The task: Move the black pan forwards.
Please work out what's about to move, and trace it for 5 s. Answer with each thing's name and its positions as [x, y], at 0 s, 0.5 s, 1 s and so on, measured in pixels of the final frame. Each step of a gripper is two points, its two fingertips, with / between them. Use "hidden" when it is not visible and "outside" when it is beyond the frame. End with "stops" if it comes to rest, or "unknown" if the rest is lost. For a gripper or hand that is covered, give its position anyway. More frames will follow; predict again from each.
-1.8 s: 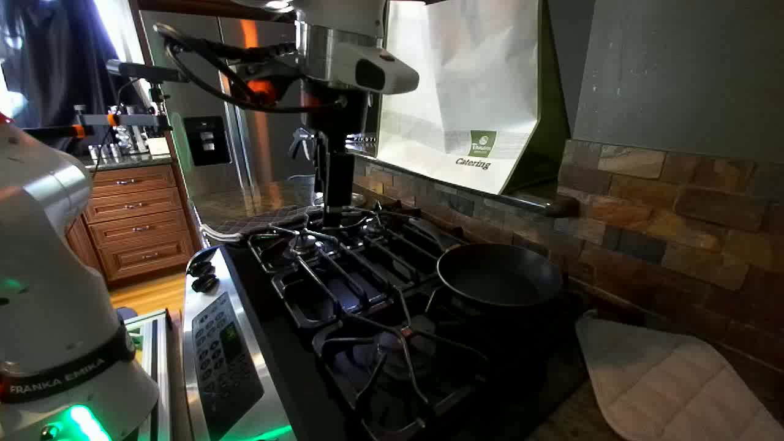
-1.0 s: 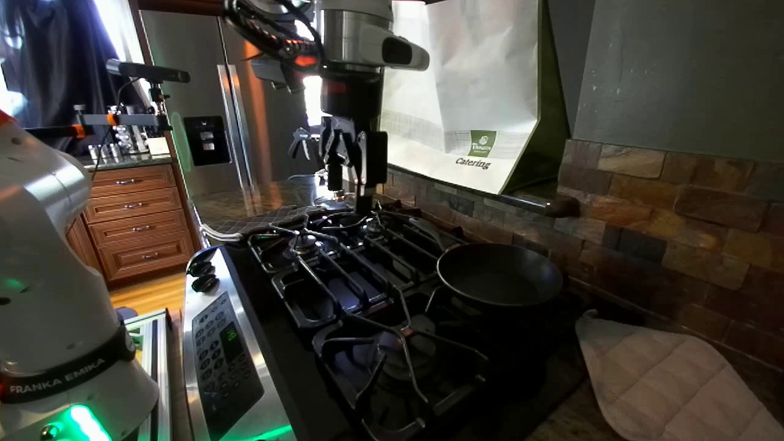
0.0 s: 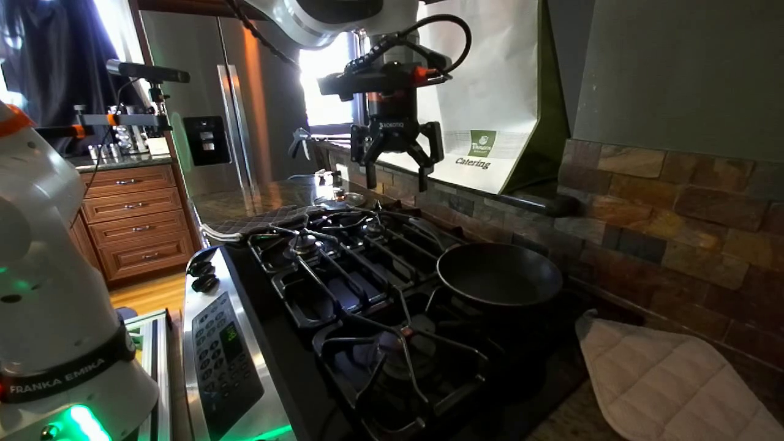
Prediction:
gripper: [423, 191]/[375, 189] [433, 186]/[384, 187] [450, 175]/[403, 188] [438, 190]/[397, 202] [441, 206]/[404, 218] [442, 209]/[406, 222] [447, 218]/[413, 230] [454, 224]/[421, 237] [451, 236]/[427, 245] [445, 244]/[435, 247] [444, 244]/[434, 248]

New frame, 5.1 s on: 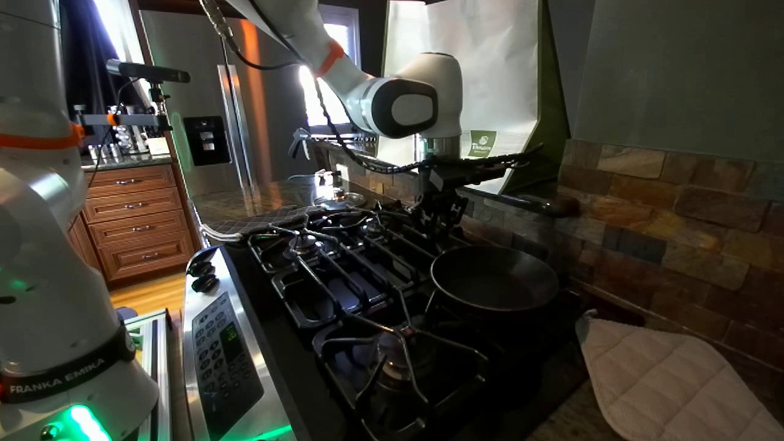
black frying pan: [491, 278] [471, 289] [442, 300] [430, 304] [417, 309] [422, 306] [418, 309] [405, 319] stops
gripper: [444, 244]/[433, 248] [440, 248]/[427, 250] [430, 253]/[416, 254] [416, 258]/[401, 258] [414, 252]/[400, 254] [411, 251]/[397, 254] [404, 254]/[390, 257] [403, 260]/[388, 261] [406, 257]/[387, 259] [419, 248]/[375, 252] [422, 238]/[373, 242]

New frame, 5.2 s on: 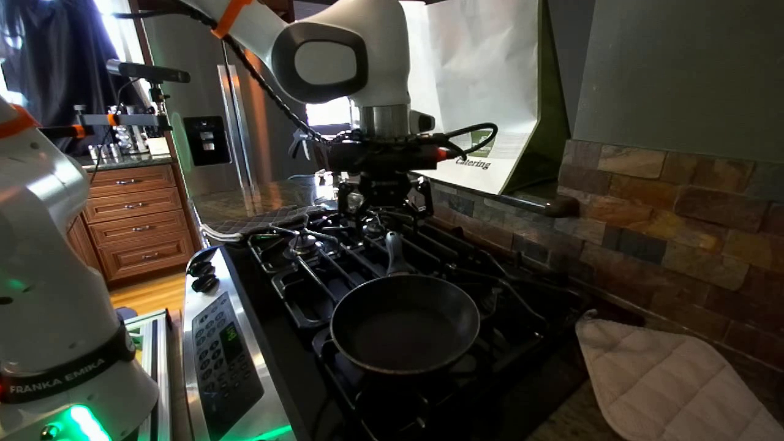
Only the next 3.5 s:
gripper: [414, 239]/[363, 240] [405, 247]/[347, 248] [405, 240]/[344, 245] [406, 217]/[344, 227] [407, 193]/[345, 207] stops

